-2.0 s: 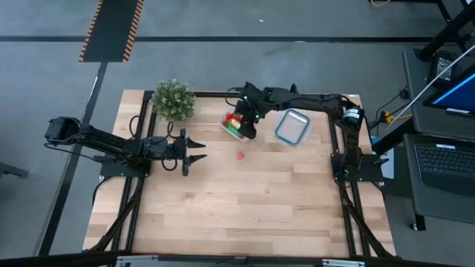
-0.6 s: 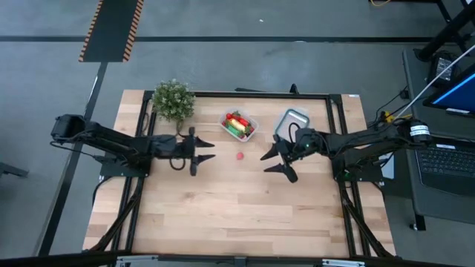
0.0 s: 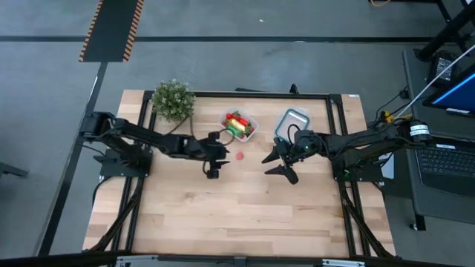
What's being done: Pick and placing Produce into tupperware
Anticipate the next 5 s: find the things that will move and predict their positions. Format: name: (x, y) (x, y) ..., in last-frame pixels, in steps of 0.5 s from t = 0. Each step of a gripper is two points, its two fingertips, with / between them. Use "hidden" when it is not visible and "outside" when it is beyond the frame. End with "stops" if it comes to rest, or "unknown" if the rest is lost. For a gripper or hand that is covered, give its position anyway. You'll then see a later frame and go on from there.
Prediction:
pink toy fruit: (240, 156) (240, 156) (240, 156) (240, 156) (241, 157) (242, 157) (241, 154) (229, 145) (222, 148) (221, 148) (227, 141)
robot's left gripper: (229, 153)/(229, 161) (238, 153)/(238, 161) (240, 153)/(240, 161) (240, 152)/(241, 160) (240, 155)/(241, 162) (242, 158)/(242, 160) (242, 154)/(242, 156) (229, 143)/(229, 146) (224, 150)/(224, 152) (222, 155)/(222, 157) (225, 136)/(226, 138)

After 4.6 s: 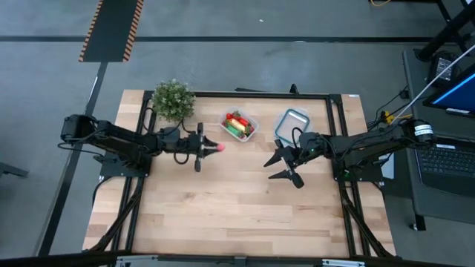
pink toy fruit: (220, 148) (229, 139) (237, 130) (241, 126) stops
robot's left gripper: (223, 149)/(222, 151) (229, 134)/(229, 136) (237, 127)/(237, 129) (241, 123)/(241, 125) (240, 123)/(240, 124) (241, 125)/(241, 126) (242, 123)/(243, 130) (247, 135)/(247, 143) (221, 142)/(220, 151) (195, 147)/(192, 156) (191, 150)/(188, 158)
robot's right gripper: (269, 178)/(264, 167) (268, 176)/(264, 165) (269, 177)/(264, 166) (269, 177)/(265, 166) (269, 177)/(265, 166) (269, 177)/(265, 166) (269, 177)/(265, 166) (267, 172)/(264, 161) (279, 172)/(274, 160) (304, 172)/(298, 159) (308, 175)/(302, 163)

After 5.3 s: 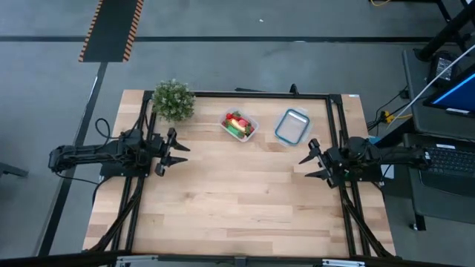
robot's left gripper: (190, 151)/(188, 160) (192, 147)/(191, 155) (191, 140)/(191, 148) (190, 135)/(191, 142) stops
robot's right gripper: (305, 175)/(299, 164) (299, 166)/(296, 155) (297, 159)/(296, 148) stops

